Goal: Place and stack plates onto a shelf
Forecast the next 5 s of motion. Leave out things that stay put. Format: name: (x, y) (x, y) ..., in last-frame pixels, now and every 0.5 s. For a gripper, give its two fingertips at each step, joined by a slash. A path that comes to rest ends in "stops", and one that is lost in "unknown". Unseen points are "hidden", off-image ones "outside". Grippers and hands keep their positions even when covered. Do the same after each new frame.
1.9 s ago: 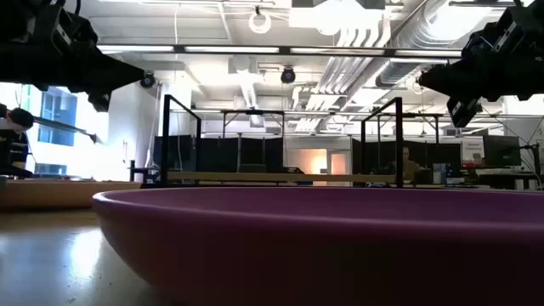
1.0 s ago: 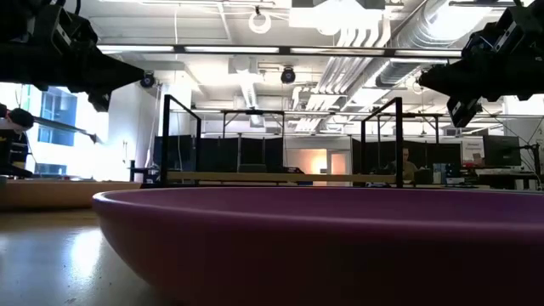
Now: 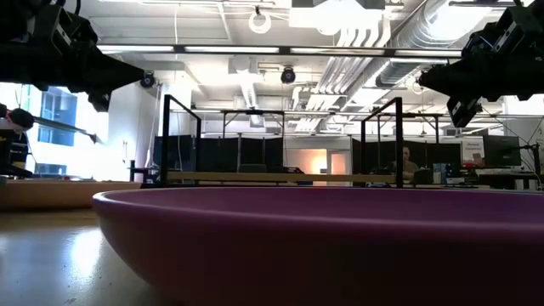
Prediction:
robot's right gripper: (423, 82)/(423, 82) (423, 82)/(422, 82) (423, 82)/(423, 82) (419, 69)/(419, 69) (431, 16)/(431, 16) outside (499, 61)/(502, 83) outside outside outside outside

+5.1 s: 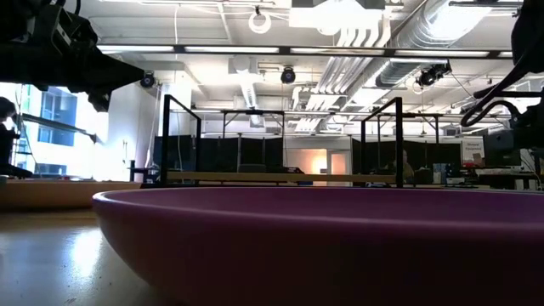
pale green plate: hidden (506, 205) (483, 166) (429, 97) (384, 116) (340, 135) (317, 151) (328, 162) (334, 168) stops
robot's right gripper: outside outside (535, 162)/(535, 162) (445, 101)/(445, 101) (341, 32)/(341, 32) (327, 105)/(327, 105) (334, 138)/(334, 138) (343, 141)/(343, 141) (343, 140)/(347, 140) (313, 75)/(318, 81) (336, 9)/(337, 27)

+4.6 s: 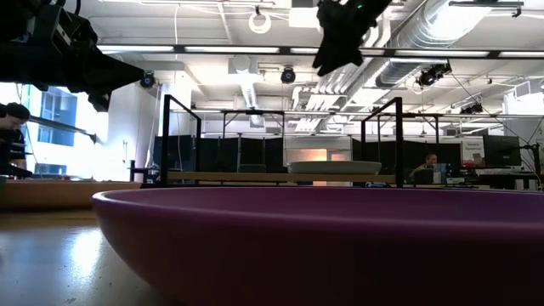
robot's left gripper: (144, 76)/(144, 76) (144, 76)/(144, 76) (144, 72)/(144, 72) (144, 59)/(144, 59) (144, 59)/(144, 59) (144, 59)/(144, 59) (145, 60)/(145, 60) (146, 58)/(146, 58) (146, 58)/(146, 58) (146, 58)/(146, 58) (141, 9)/outside
robot's right gripper: (316, 67)/(321, 74) (345, 12)/(344, 30) (350, 16)/(347, 32) (357, 16)/(355, 33) (426, 47)/(419, 61) (415, 50)/(410, 63) (396, 23)/(393, 38) (396, 39)/(394, 53) (406, 66)/(406, 68) (410, 53)/(410, 53) (409, 54)/(409, 54)

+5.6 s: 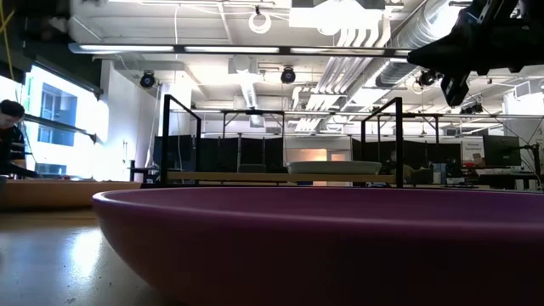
orange plate: (49, 195) (49, 195) (49, 195) (49, 195) (55, 196) (61, 191) (91, 107) (195, 45) (271, 78) (256, 146) (245, 156)
robot's left gripper: (46, 20)/outside outside outside outside outside outside (7, 115)/(7, 115) (186, 44)/(186, 44) (225, 97)/(225, 97) (222, 141)/(222, 141) (217, 141)/(218, 140)
robot's right gripper: (409, 58)/(409, 58) (410, 66)/(410, 66) (410, 68)/(410, 68) (411, 70)/(411, 70) (411, 73)/(411, 73) (411, 73)/(411, 73) (411, 74)/(411, 74) (411, 74)/(411, 74) (412, 74)/(412, 74) (414, 81)/(414, 81) (414, 81)/(414, 81)

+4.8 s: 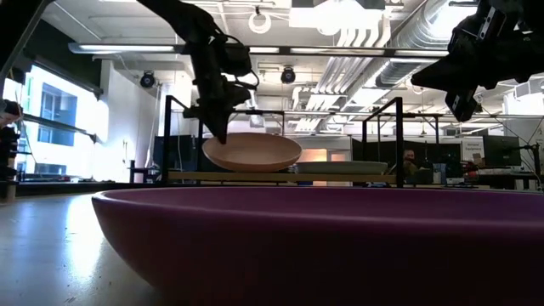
orange plate: (252, 152) (235, 162) (232, 163) stops
robot's left gripper: (220, 140)/(220, 140) (215, 141)/(219, 140) (236, 71)/(243, 66) outside (236, 51)/(236, 51) (287, 145)/(287, 145) (275, 160)/(275, 160) (263, 165)/(263, 165) (263, 168)/(263, 168) (283, 22)/(283, 22) outside
robot's right gripper: (414, 81)/(414, 81) (414, 81)/(414, 81) (408, 28)/(408, 28) (401, 10)/(401, 10) (391, 22)/(391, 22) (390, 26)/(390, 26) (390, 29)/(390, 29) (391, 31)/(391, 31) (391, 31)/(391, 31) (389, 20)/(389, 20) (382, 11)/(382, 11)

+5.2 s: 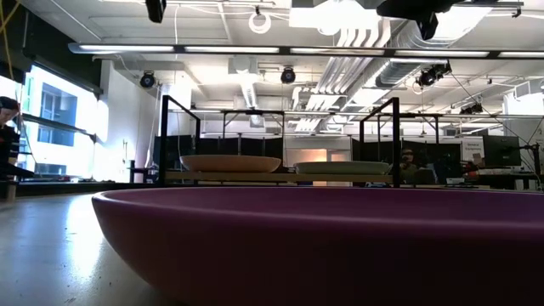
cream plate: hidden hidden hidden hidden hidden hidden hidden (314, 92) (333, 93) (331, 107) (325, 125)
purple plate: (333, 244) (333, 244) (333, 244) (333, 244) (333, 244) (329, 245) (324, 246) stops
robot's right gripper: (378, 12)/(378, 12) outside (377, 1)/(377, 1) (367, 142)/(370, 146) (359, 196)/(385, 211) (367, 205)/(371, 208) (364, 162)/(364, 162) (354, 101)/(354, 101) (371, 80)/(371, 80) (352, 98)/(352, 98) (337, 109)/(337, 109)

